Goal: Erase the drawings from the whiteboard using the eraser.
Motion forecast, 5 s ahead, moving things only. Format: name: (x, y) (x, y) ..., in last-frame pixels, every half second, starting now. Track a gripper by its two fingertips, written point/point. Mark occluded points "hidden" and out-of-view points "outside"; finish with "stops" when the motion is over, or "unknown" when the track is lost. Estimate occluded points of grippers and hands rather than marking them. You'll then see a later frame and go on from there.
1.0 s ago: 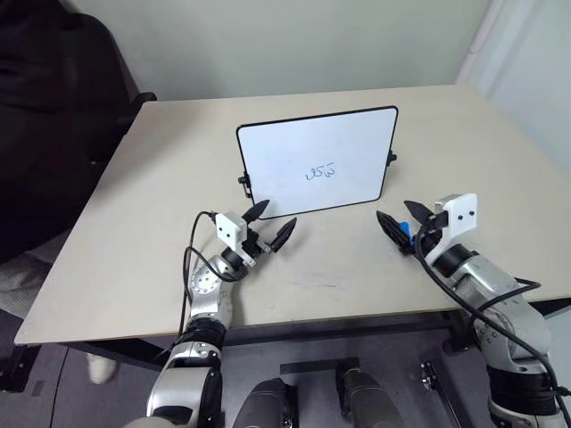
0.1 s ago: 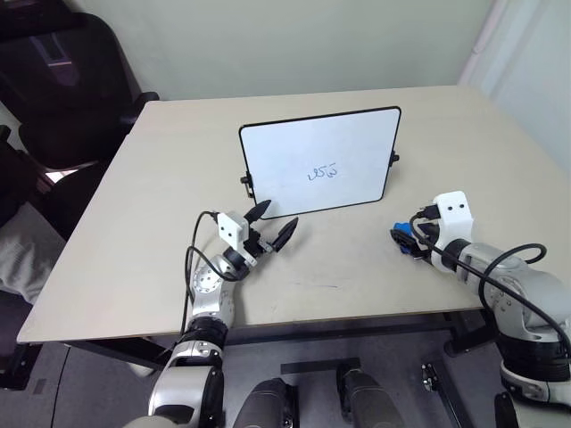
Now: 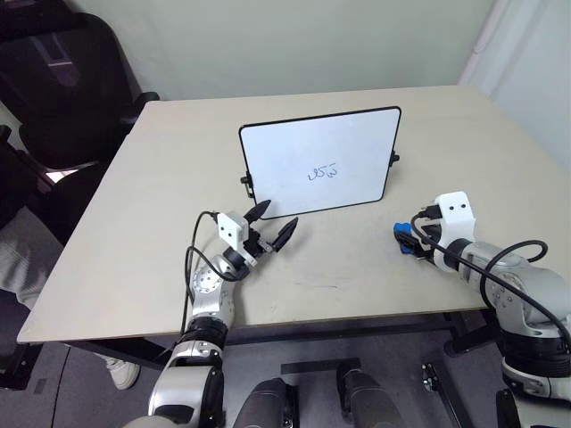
blue eraser: (405, 237) (406, 237) (407, 236) (390, 203) (329, 167) (335, 169) (335, 191) (332, 160) (332, 172) (329, 183) (319, 173)
left gripper: (271, 200)/(298, 218) (272, 200)/(298, 217) (272, 200)/(299, 217) (271, 200)/(298, 217) (273, 199)/(300, 216) (269, 198)/(296, 215) (268, 198)/(294, 215) (266, 198)/(294, 215) (261, 198)/(290, 215) stops
right gripper: (394, 231)/(413, 226) (396, 237)/(414, 231) (398, 243)/(416, 237) (382, 207)/(399, 202) (322, 172)/(339, 168) (329, 173)/(344, 166) (328, 193)/(344, 186) (326, 164)/(341, 156) (325, 177)/(339, 168) (322, 186)/(336, 177) (314, 177)/(327, 168)

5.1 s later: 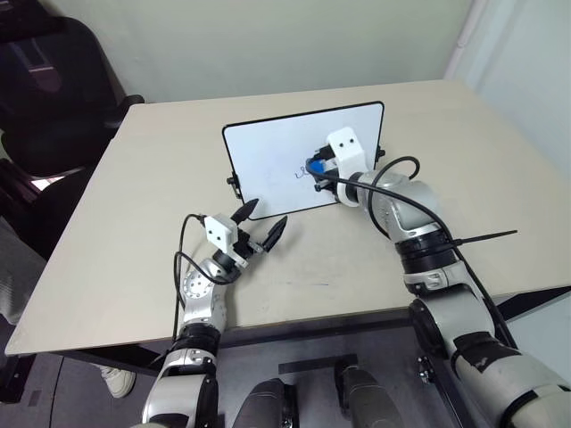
blue eraser: (317, 169) (308, 175) (316, 178) (324, 173) (296, 173) (302, 178) (306, 172) (301, 168) (314, 161) (367, 189) (396, 211)
right gripper: (311, 173)/(325, 163) (303, 179)/(316, 170) (310, 182)/(323, 173) (318, 178)/(331, 168) (291, 177)/(304, 167) (297, 182)/(310, 172) (300, 177)/(313, 167) (296, 173)/(309, 162) (309, 167)/(321, 156) (361, 194)/(374, 183) (391, 216)/(404, 206)

